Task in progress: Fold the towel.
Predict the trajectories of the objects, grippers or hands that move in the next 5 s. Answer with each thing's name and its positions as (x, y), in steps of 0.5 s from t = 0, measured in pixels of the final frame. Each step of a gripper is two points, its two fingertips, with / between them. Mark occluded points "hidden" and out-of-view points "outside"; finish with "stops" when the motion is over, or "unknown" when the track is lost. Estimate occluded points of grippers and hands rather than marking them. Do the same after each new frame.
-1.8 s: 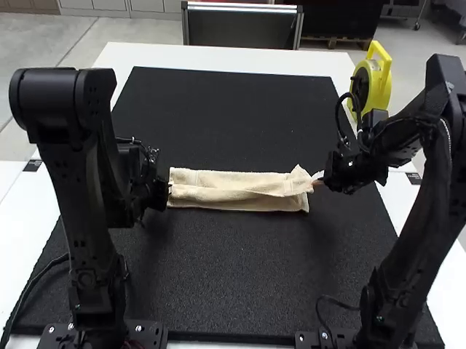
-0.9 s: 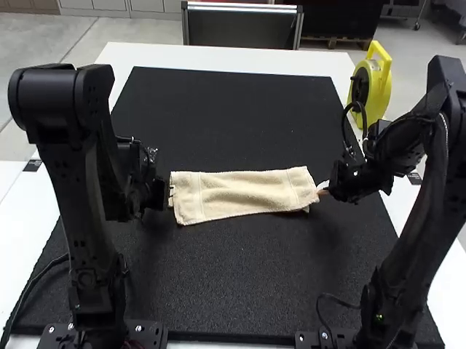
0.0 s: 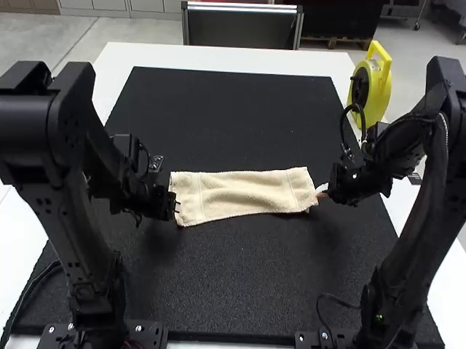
robot's left gripper: (165, 205)/(182, 205) (167, 207)/(183, 207) (173, 208)/(189, 210) (170, 207)/(187, 210) (173, 209)/(188, 211) (189, 212)/(189, 212) (189, 212)/(189, 212) (180, 193)/(180, 193) (173, 183)/(173, 183) (170, 185)/(170, 185) (169, 184)/(169, 184)

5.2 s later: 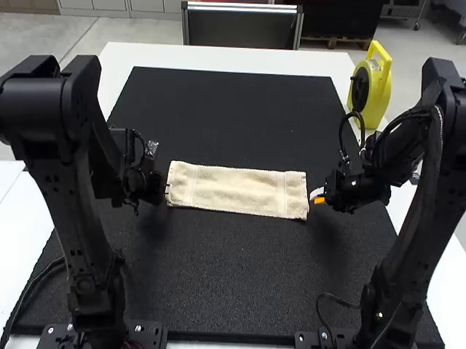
beige towel: (237, 190) (237, 190) (237, 190) (237, 190) (237, 190) (236, 190) (236, 190) (236, 189) (234, 186) (227, 185) (218, 183)
robot's left gripper: (164, 182)/(171, 184) (147, 180)/(172, 185) (141, 164)/(166, 170) (139, 160)/(165, 165) (135, 160)/(161, 164) (135, 160)/(161, 164) (136, 159)/(162, 164) (136, 159)/(162, 164) (137, 164)/(163, 168) (136, 168)/(162, 171) (123, 172)/(150, 172)
robot's right gripper: (313, 192)/(317, 194) (308, 179)/(324, 187) (296, 176)/(313, 182) (295, 175)/(312, 180) (294, 175)/(311, 180) (300, 177)/(309, 179) (297, 181)/(297, 181) (299, 179)/(299, 179) (294, 156)/(294, 156) (264, 152)/(264, 152) (238, 143)/(238, 143)

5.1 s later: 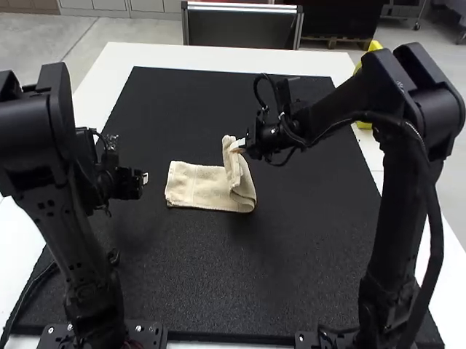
beige towel: (216, 182) (210, 183) (205, 183) (201, 182) (198, 182) stops
robot's left gripper: (120, 172)/(147, 172) (114, 172)/(141, 172) (112, 172)/(140, 171) (108, 172)/(136, 171) (105, 173)/(133, 171) (108, 178)/(135, 176) (107, 177)/(135, 175) stops
robot's right gripper: (233, 142)/(233, 142) (213, 149)/(213, 149) (200, 150)/(200, 150) (188, 146)/(188, 146) (183, 145)/(185, 146) (175, 137)/(184, 143) (194, 142)/(194, 142) (198, 159)/(198, 159) (197, 173)/(197, 173) (195, 181)/(195, 181) (195, 184)/(195, 184)

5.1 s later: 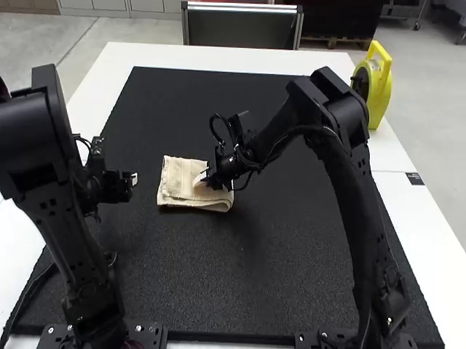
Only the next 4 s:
robot's left gripper: (108, 174)/(136, 172) (109, 175)/(136, 173) (106, 175)/(134, 173) (106, 175)/(133, 173) (106, 175)/(133, 173) (99, 156)/(128, 155) (109, 129)/(140, 128) (121, 120)/(156, 120) (95, 120)/(136, 117)
robot's right gripper: (194, 180)/(194, 180) (182, 157)/(182, 157) (176, 175)/(176, 175) (179, 186)/(179, 186) (177, 175)/(177, 175) (191, 96)/(196, 100) (250, 67)/(268, 74) (317, 72)/(344, 75) (356, 97)/(389, 100)

